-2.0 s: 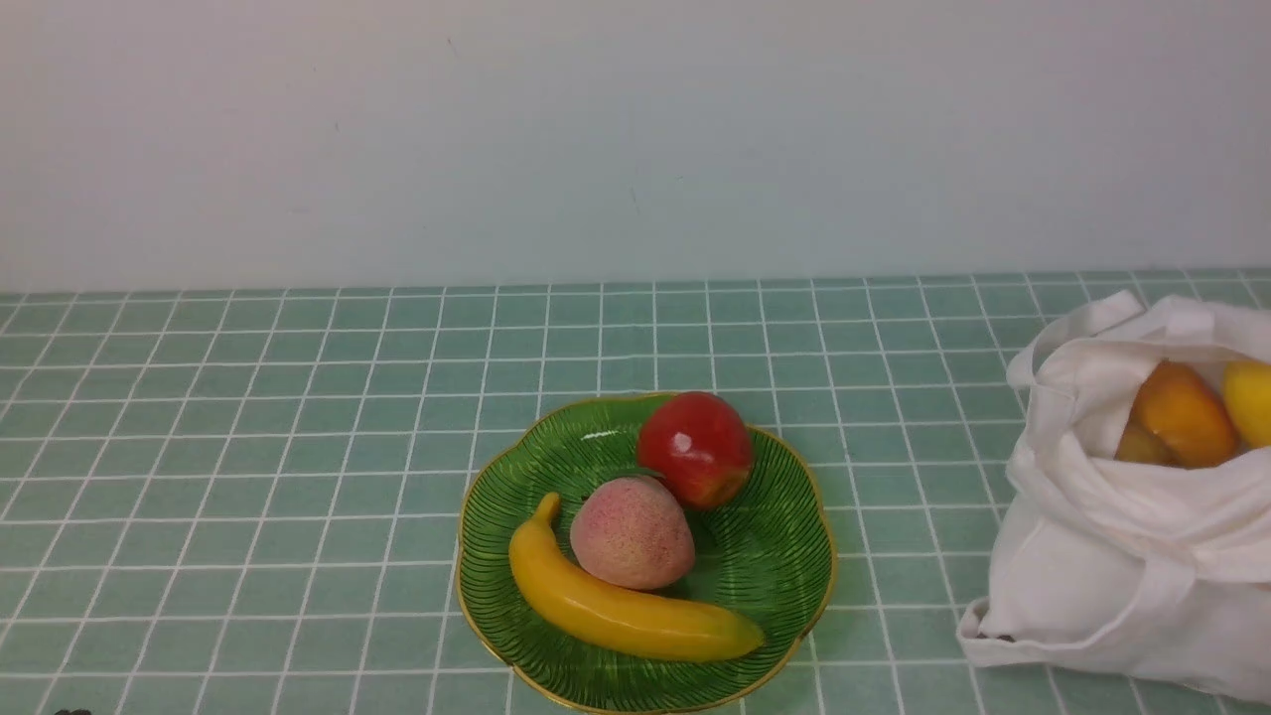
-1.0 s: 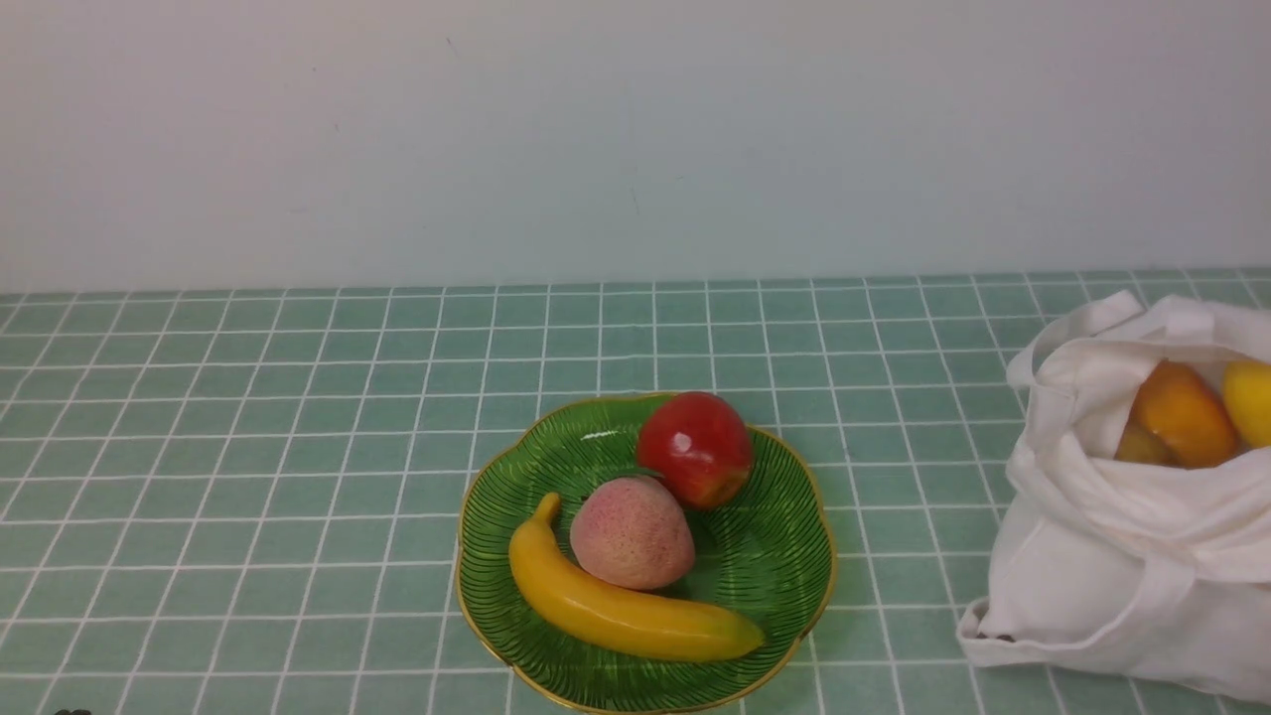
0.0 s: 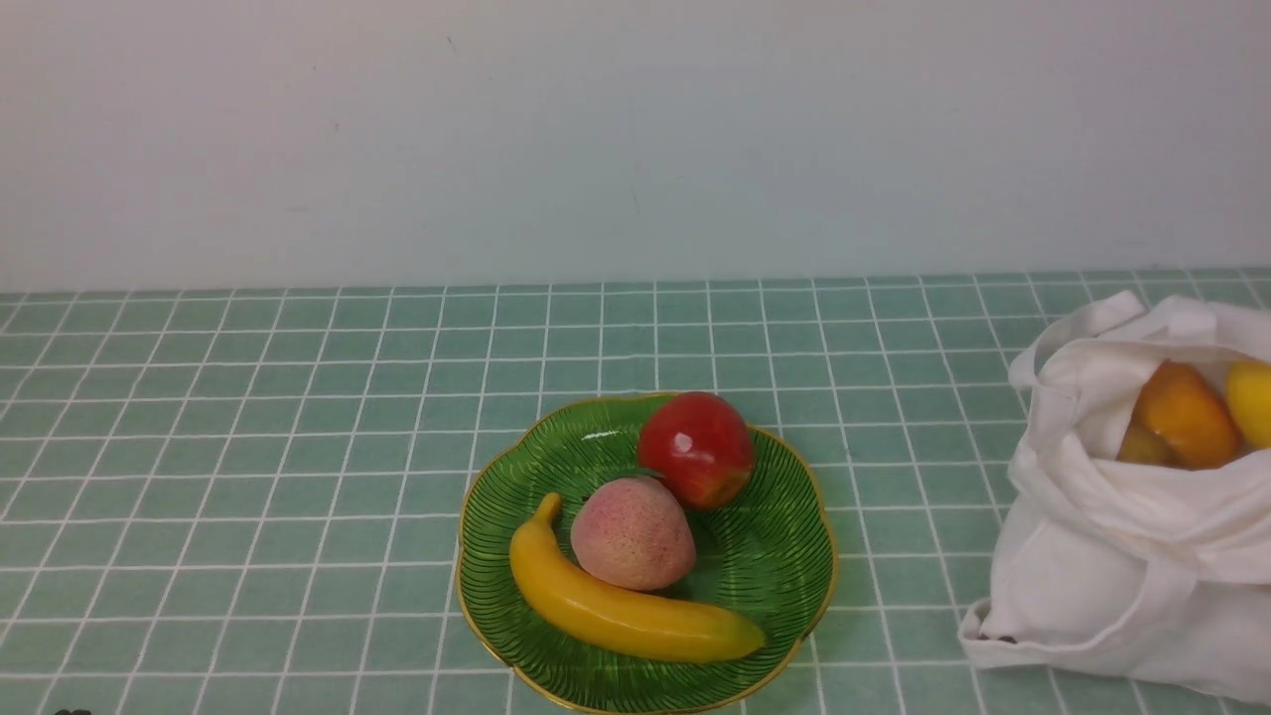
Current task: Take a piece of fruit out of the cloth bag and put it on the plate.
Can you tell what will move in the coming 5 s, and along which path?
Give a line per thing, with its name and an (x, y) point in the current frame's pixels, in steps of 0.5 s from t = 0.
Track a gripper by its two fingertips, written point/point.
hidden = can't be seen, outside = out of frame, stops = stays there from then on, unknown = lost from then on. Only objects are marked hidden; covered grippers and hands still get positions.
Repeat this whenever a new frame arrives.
brownish-green fruit: (1152, 445) (1152, 445) (1152, 445) (1152, 443) (1152, 441) hidden hidden hidden hidden (1181, 461) (1138, 462)
orange fruit: (1186, 415) (1186, 415) (1186, 415) (1185, 412) (1185, 410) (1190, 415) hidden (1188, 423) (1205, 448) (1217, 442) (1175, 444)
robot's right gripper: outside outside (1225, 368)/(1225, 367) outside (1251, 359)/outside (1245, 415)/outside outside (1249, 411)/(1249, 411) (1186, 518)/(1262, 519) (1200, 431)/outside (1152, 425)/(1252, 424)

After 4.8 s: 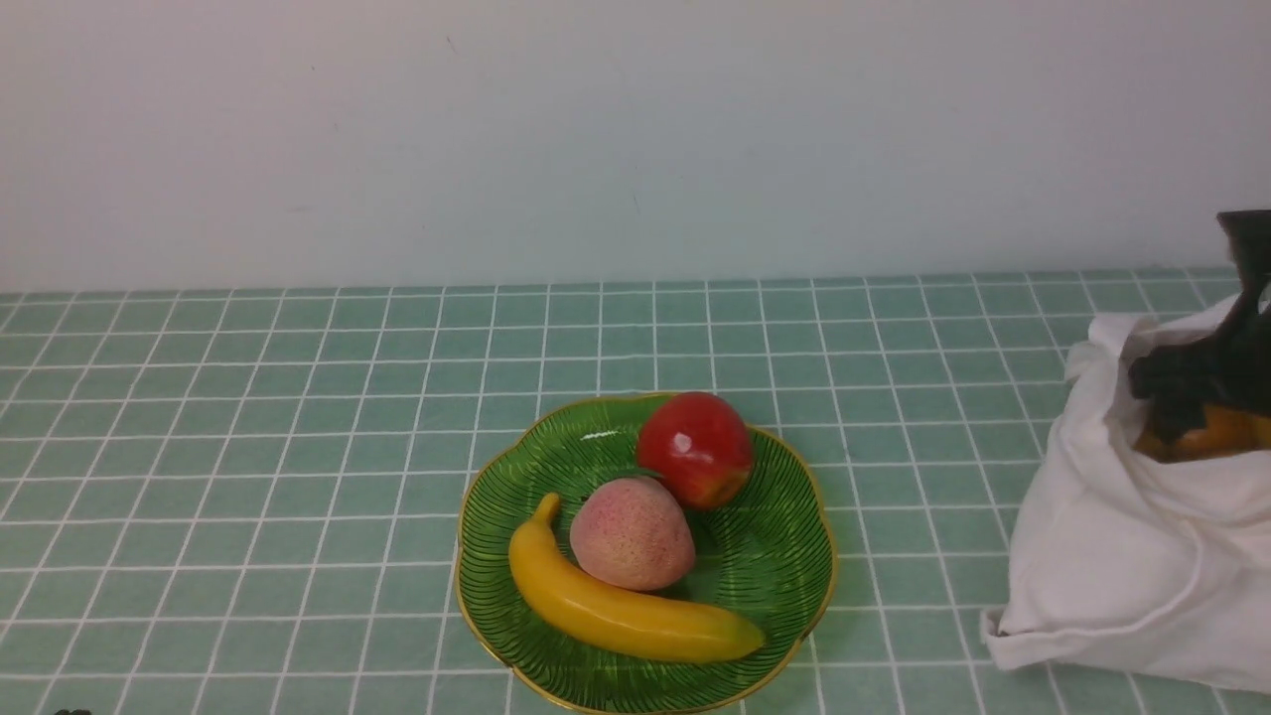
brownish-green fruit: (1172, 449) (1088, 483) (1063, 507) (1074, 520) (1080, 517) hidden hidden hidden hidden hidden (1076, 463)
white cloth bag: (1156, 510) (1125, 523) (1115, 534) (1118, 543) (1120, 547) (1128, 539) (1138, 535) (1127, 534) (1121, 536) stops
orange fruit: (1209, 435) (1123, 458) (1093, 476) (1099, 492) (1103, 502) (1137, 490) (1179, 483) (1159, 462) (1147, 456) stops
yellow lemon: hidden hidden hidden hidden (1232, 467) (1238, 464) (1254, 470) (1241, 456) (1234, 449) stops
robot's right gripper: (1173, 430)/outside (1079, 452)/(1172, 441) (1043, 456)/(1139, 441) (1022, 541)/(1113, 526) (1016, 560)/(1101, 544) (1065, 498)/(1127, 485) (1144, 492)/(1210, 471) (1112, 458)/(1195, 432) (1103, 420)/(1195, 394) (1046, 440)/(1135, 427) (1042, 461)/(1129, 445)

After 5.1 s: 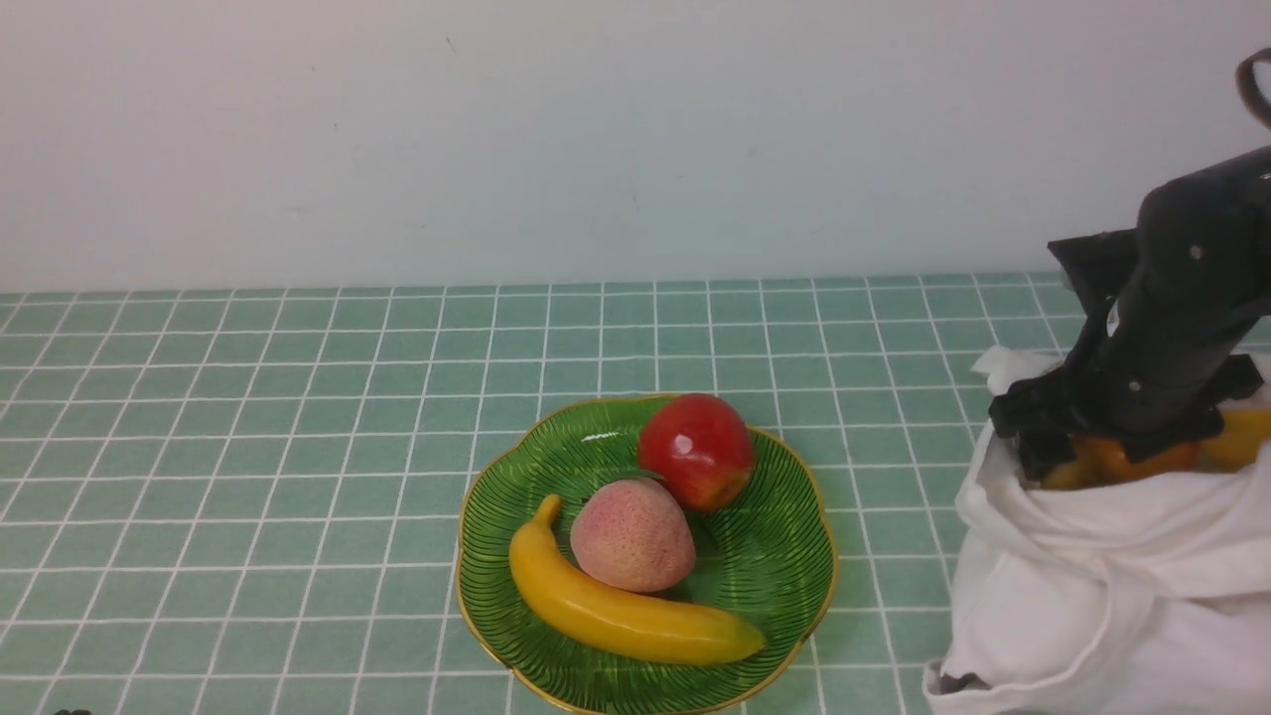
brownish-green fruit: (1076, 463) (1106, 483) (1132, 471) (1130, 473) (1135, 470) (1140, 467) (1180, 473) (1217, 479) (1239, 478) (1239, 464) (1233, 456)
white cloth bag: (1114, 540) (1132, 542) (1140, 546) (1140, 546) (1141, 545) (1142, 544) (1154, 544) (1165, 544) (1171, 544) (1167, 546) (1161, 545)
orange fruit: (1142, 455) (1178, 475) (1178, 465) (1180, 467) (1188, 467) (1196, 467) (1226, 480) (1253, 493) (1261, 503) hidden hidden
yellow lemon: (1235, 439) (1253, 443) (1251, 463) (1249, 461) (1254, 461) (1259, 461) hidden hidden hidden hidden hidden
robot's right gripper: (1040, 468)/(1126, 452) (1063, 499)/(1121, 487) (1191, 446)/(1197, 445) (1128, 455)/(1151, 450) (1101, 464)/(1184, 445) (1103, 473)/(1180, 454) (1121, 487)/(1185, 473) (1178, 468)/(1251, 453) (1206, 458)/outside outside (1226, 466)/outside

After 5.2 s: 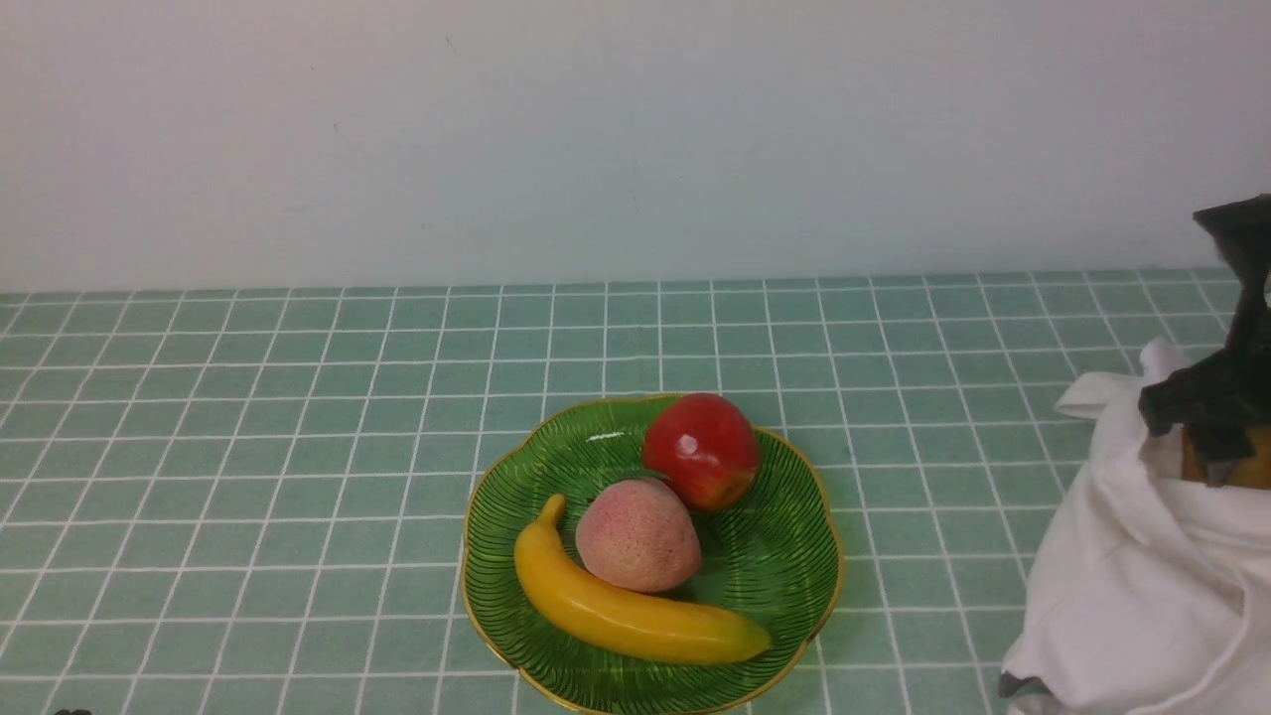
brownish-green fruit: (1229, 455) (1235, 455) (1231, 455) (1213, 442) (1064, 383) (775, 528) (741, 562) stops
robot's right gripper: (1219, 469)/outside (1198, 461)/outside (1215, 453)/outside (1237, 425)/outside (1015, 336)/(1078, 340) (752, 518)/(805, 507) (740, 510)/(813, 497) (1222, 128)/(1223, 128) outside outside outside

